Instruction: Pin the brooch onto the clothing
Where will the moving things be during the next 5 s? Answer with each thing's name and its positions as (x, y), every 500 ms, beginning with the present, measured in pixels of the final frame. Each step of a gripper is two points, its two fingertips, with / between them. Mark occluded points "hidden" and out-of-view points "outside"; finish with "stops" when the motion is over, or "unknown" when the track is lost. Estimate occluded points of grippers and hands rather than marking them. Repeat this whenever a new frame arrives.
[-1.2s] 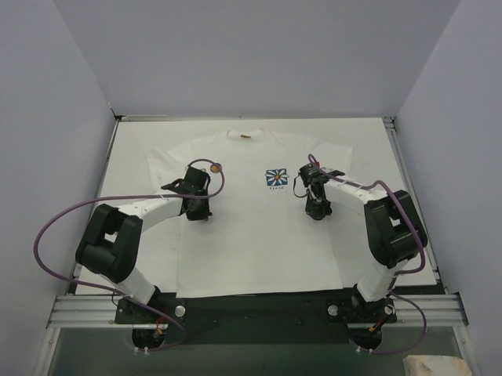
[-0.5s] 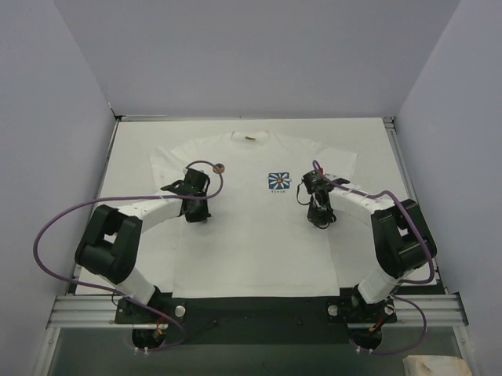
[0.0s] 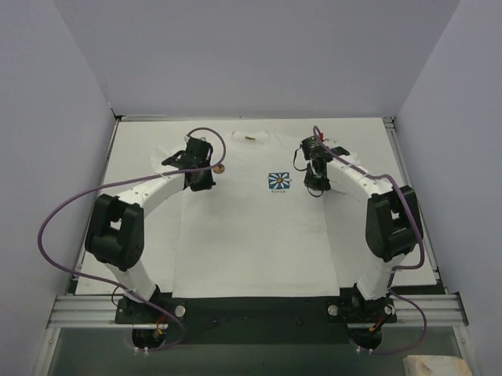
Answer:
robot's left gripper: (209, 188)/(209, 188) (192, 157)/(192, 157) (190, 151)/(190, 151) (189, 148)/(189, 148) (186, 149)/(186, 149) (166, 139)/(181, 129) (157, 152)/(178, 140) (158, 157)/(179, 146) (158, 160)/(180, 151) (169, 169)/(194, 164) (171, 179)/(196, 175)
robot's right gripper: (314, 188)/(316, 189) (322, 159)/(324, 160) (335, 161)/(336, 163) (332, 154)/(333, 155) (336, 151)/(337, 153) (329, 146)/(335, 151) (321, 145)/(343, 161) (317, 148)/(340, 163) (315, 155)/(339, 168) (313, 172)/(339, 182) (314, 180)/(342, 189)

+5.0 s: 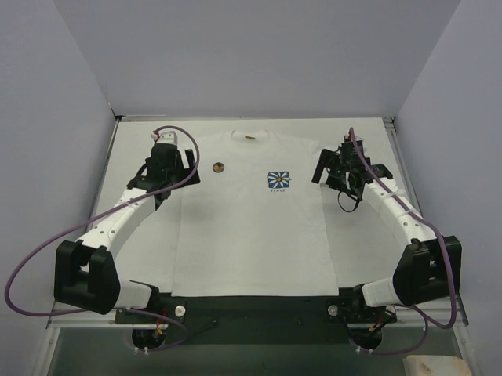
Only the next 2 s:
robot's left gripper: (171, 179)/(196, 175) (171, 187)/(195, 182) (164, 195)/(189, 190) stops
robot's right gripper: (314, 180)/(342, 189) (321, 189)/(350, 198) (332, 198)/(361, 207) stops

